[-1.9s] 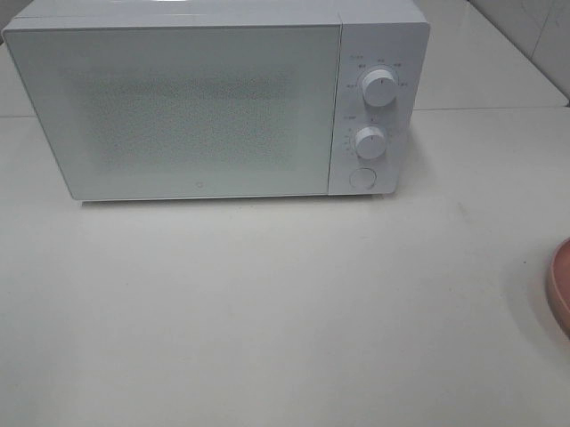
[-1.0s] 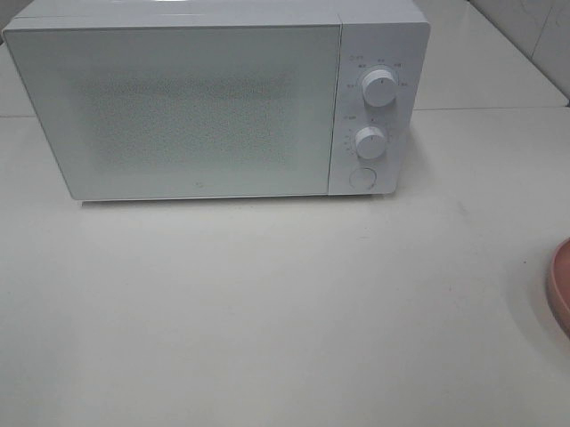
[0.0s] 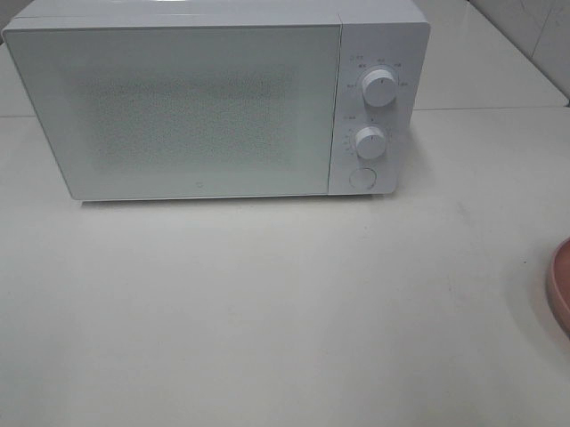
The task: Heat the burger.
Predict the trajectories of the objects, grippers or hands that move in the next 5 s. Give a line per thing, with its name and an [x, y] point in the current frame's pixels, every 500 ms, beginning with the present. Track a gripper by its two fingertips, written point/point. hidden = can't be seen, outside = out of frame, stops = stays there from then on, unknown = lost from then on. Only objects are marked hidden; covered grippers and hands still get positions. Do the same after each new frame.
black robot gripper: outside outside [525, 109]/[534, 105] [460, 112]/[468, 109] [412, 149]/[420, 147] [393, 182]/[399, 179] [401, 196]/[404, 192] [410, 210]/[410, 204] [401, 204]/[401, 198] [379, 197]/[379, 191] [361, 192]/[361, 186]

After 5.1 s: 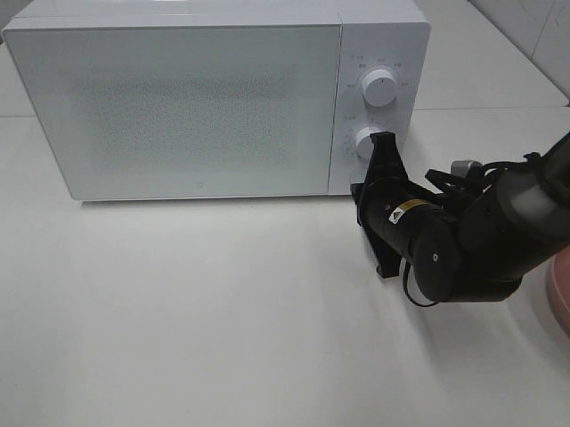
white microwave door: [187, 114] [187, 114] [187, 114] [187, 114] [187, 114] [166, 141] [139, 175] [123, 196] stops
black robot gripper: [357, 191]/[357, 185] [359, 182]/[359, 176] [360, 180]/[360, 174] [361, 179]/[361, 173] [360, 179]/[360, 173] [359, 179]/[359, 173] [358, 179]/[358, 173] [358, 179]/[358, 173] [378, 198]/[378, 191] [390, 229]/[395, 215] [423, 250]/[441, 232]

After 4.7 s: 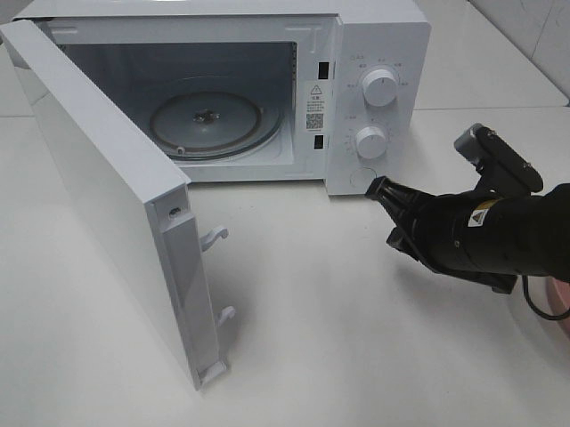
black robot gripper: [390, 242]/[399, 224] [445, 255]/[469, 238] [500, 269]/[540, 251] [515, 285]/[560, 265] [521, 302]/[568, 280] [521, 321]/[568, 296] [537, 324]/[568, 305] [556, 325]/[568, 314] [565, 318]/[568, 310] [568, 316]/[568, 309] [568, 323]/[568, 315]

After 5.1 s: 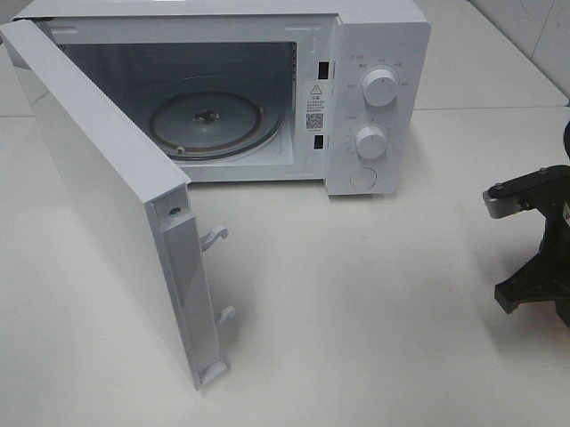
pink plate: hidden hidden hidden hidden hidden [551, 236] [510, 233] [468, 227] [434, 215] [400, 202] [370, 201]
burger: hidden hidden hidden hidden hidden [568, 204] [530, 200] [481, 193] [431, 175] [384, 157] [348, 157]
black robot gripper: [568, 325]/[568, 317] [568, 310]/[568, 302] [568, 296]/[568, 287] [568, 284]/[568, 275] [560, 282]/[561, 272] [550, 283]/[551, 272] [526, 280]/[528, 269] [503, 273]/[504, 260] [478, 263]/[479, 251] [451, 252]/[452, 239] [430, 242]/[432, 230]

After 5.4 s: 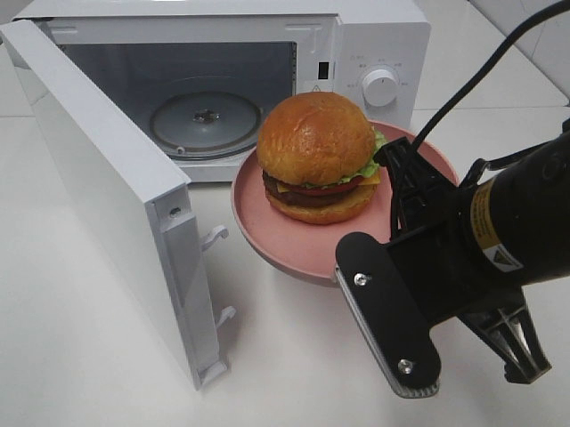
pink plate: [346, 201] [339, 218] [343, 214] [323, 200] [298, 189] [268, 179] [246, 167] [231, 163] [219, 153] [213, 139] [213, 126]
burger: [319, 157] [312, 182] [315, 178] [298, 165] [275, 156] [246, 147] [227, 137] [212, 136] [202, 127] [196, 113] [199, 98]
black robot gripper: [413, 234]/[417, 222] [419, 244]/[424, 233] [427, 232]/[432, 222] [405, 219]/[409, 209] [377, 208]/[380, 198] [341, 196]/[345, 186] [314, 183]/[317, 174] [294, 179]/[297, 170] [278, 170]/[281, 161] [265, 158]/[268, 149] [257, 148]/[259, 139]

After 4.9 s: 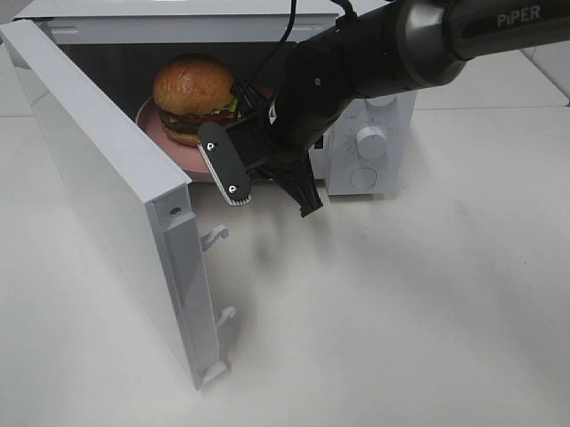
pink plate: [212, 128] [216, 117] [219, 113] stops
burger: [198, 101] [204, 88] [209, 82] [211, 82] [210, 88] stops
black robot gripper: [258, 149]/[260, 141] [252, 141]/[254, 133] [246, 138]/[248, 129] [244, 138]/[246, 128] [244, 150]/[247, 127] [244, 164]/[249, 116] [256, 173]/[260, 109] [280, 182]/[285, 111] [314, 192]/[320, 119] [357, 210]/[377, 137] [411, 231]/[447, 160]

